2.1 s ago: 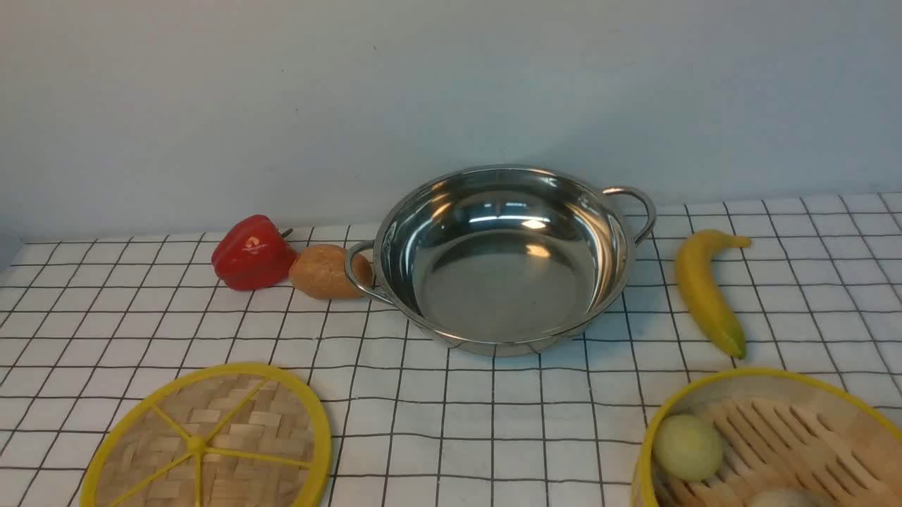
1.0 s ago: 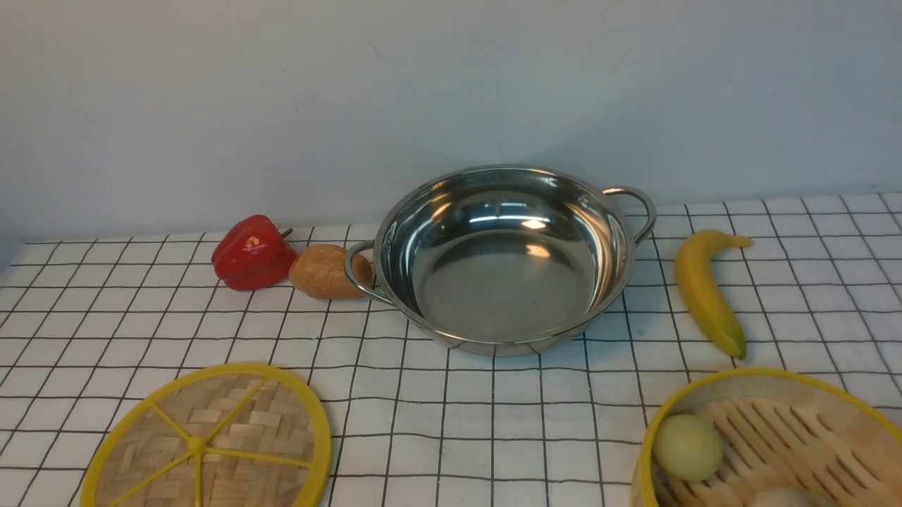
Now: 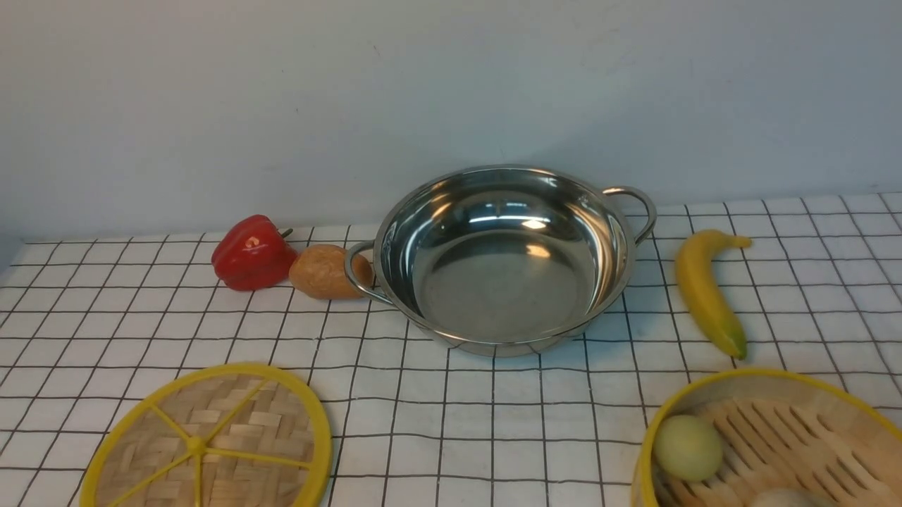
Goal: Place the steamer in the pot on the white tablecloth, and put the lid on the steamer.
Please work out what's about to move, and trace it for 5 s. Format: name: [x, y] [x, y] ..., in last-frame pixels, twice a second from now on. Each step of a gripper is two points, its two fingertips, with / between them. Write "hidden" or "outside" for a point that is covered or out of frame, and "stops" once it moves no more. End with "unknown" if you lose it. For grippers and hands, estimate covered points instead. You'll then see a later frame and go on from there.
bamboo steamer with yellow rim: [781, 477] [781, 477] [781, 477] [781, 477] [781, 477] [781, 477] [781, 476] [781, 475] [765, 369] [649, 230] [522, 200]
robot's left gripper: outside outside outside outside [1, 473]/[42, 471] [10, 472]/[43, 465] [65, 490]/[98, 483] stops
robot's right gripper: outside outside outside outside outside outside outside outside outside [735, 177]/[742, 175] [592, 163]/[598, 161]

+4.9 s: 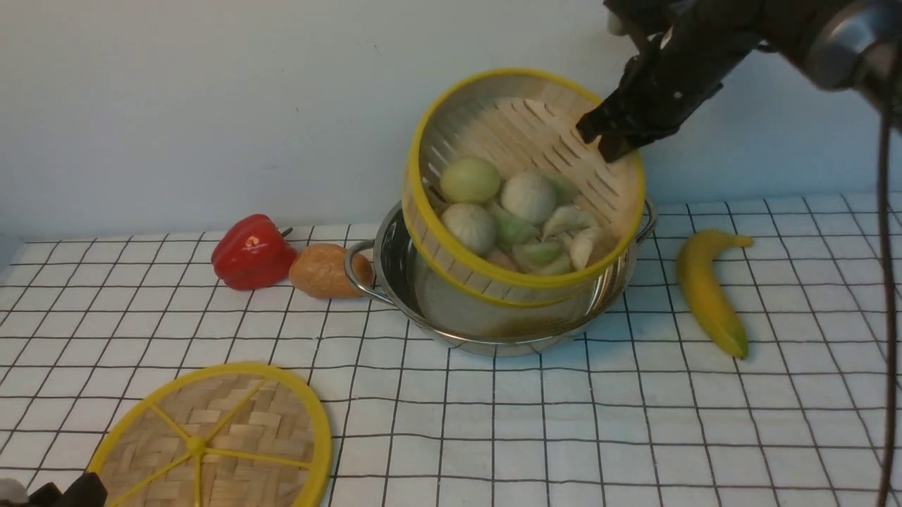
bamboo steamer with yellow rim: [524, 189] [510, 244] [507, 254] stops
robot's right gripper: [608, 150]/[614, 148] [580, 206]/[585, 204] [569, 206]/[589, 196] [557, 186]/[585, 175] [549, 191]/[552, 190] [549, 185]/[550, 185] outside outside outside outside outside

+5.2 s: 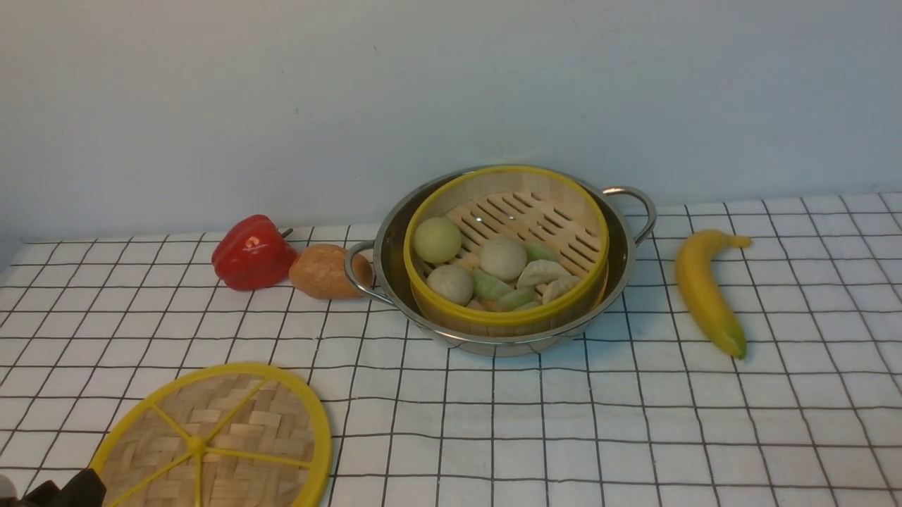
robot's left gripper: [69, 492]/[101, 484] [69, 492]/[101, 484] [69, 492]/[101, 484] [69, 492]/[101, 484] [69, 492]/[101, 484] [35, 458]/[68, 449] [22, 419]/[54, 408] [13, 399]/[55, 400] [90, 446]/[123, 451] [155, 438]/[204, 448] [187, 442]/[216, 447]

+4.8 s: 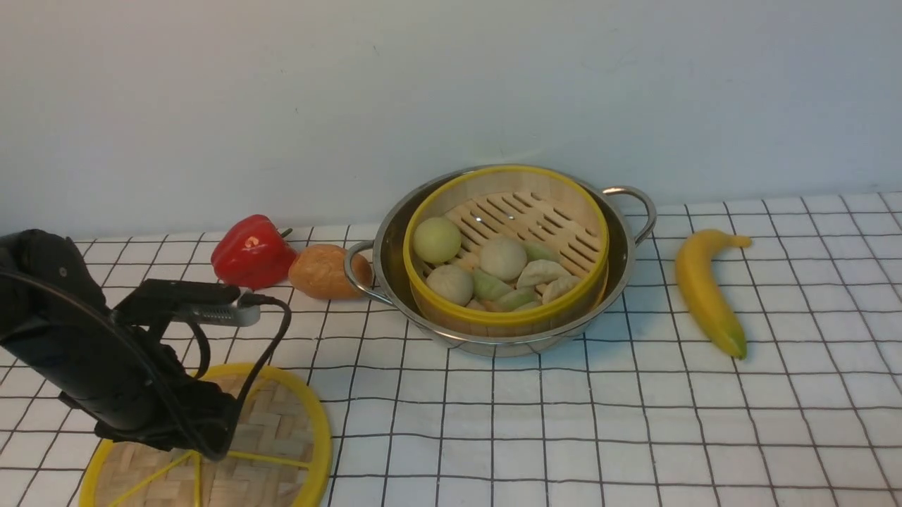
woven lid with yellow rim: [206, 459] [202, 451] [249, 270] [452, 211] [476, 224] [510, 231] [507, 235] stops
robot's left gripper: [177, 438]/[218, 445] [199, 445]/[211, 446] [222, 233]/[235, 235] [431, 175]/[440, 181] [474, 190]/[480, 199] [512, 203]/[516, 212] [513, 193]/[518, 202] [496, 199]/[502, 207] [498, 202]/[505, 210] [498, 202]/[506, 213] [459, 97]/[500, 138]

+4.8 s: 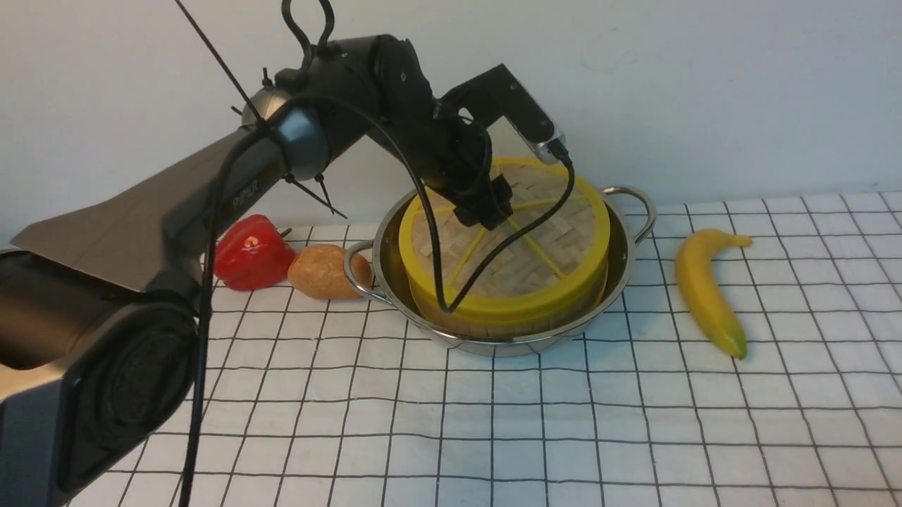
robot's left gripper: [481, 180]/[505, 215] outside outside outside outside/[22, 480] outside outside stops

